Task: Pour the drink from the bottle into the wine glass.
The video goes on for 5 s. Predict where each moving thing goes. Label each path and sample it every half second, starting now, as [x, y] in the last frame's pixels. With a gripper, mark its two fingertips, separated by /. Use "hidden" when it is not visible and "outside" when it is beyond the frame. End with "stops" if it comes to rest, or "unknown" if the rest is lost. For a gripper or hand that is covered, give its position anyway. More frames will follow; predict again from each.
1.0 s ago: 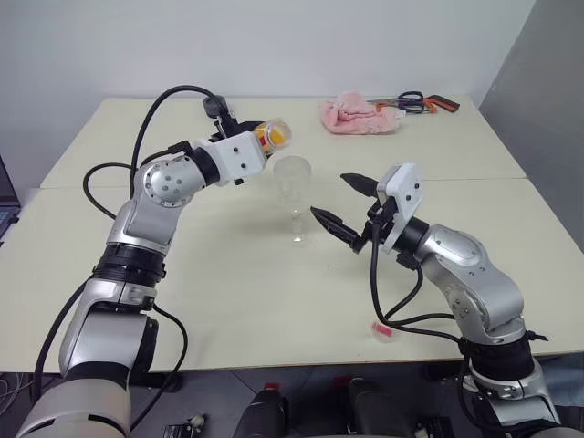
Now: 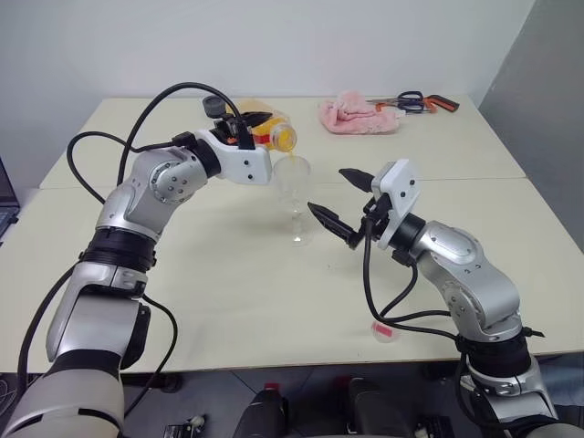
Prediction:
clear bottle of orange drink: [260, 123] [263, 121] [264, 118] [263, 114] [261, 112] [260, 108] [261, 107] [262, 109] [251, 120] [202, 148] [184, 178]
left gripper: [273, 115]/[252, 141] [276, 114]/[255, 140] [277, 109]/[256, 136] [275, 105]/[254, 131] [273, 104]/[253, 130] [273, 101]/[253, 127] [274, 100]/[254, 126] [273, 100]/[253, 127] [261, 110]/[239, 131] [212, 139]/[182, 141] [193, 169]/[161, 167]
right gripper: [339, 171]/[308, 203] [337, 173]/[306, 205] [337, 175]/[306, 206] [337, 177]/[307, 209] [337, 179]/[307, 211] [337, 180]/[307, 212] [336, 180]/[306, 212] [335, 180]/[306, 212] [333, 184]/[305, 218] [324, 203]/[305, 245] [317, 211]/[301, 257]

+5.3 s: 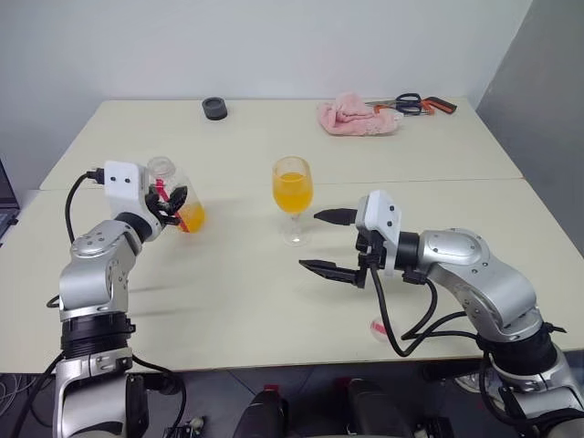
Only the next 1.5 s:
left gripper: [186, 186]/[153, 185] [195, 196]/[145, 190] [194, 202]/[144, 197] [187, 219]/[139, 216]
right gripper: [313, 215]/[298, 261] [313, 217]/[298, 262] [319, 222]/[301, 263] [368, 226]/[342, 248]

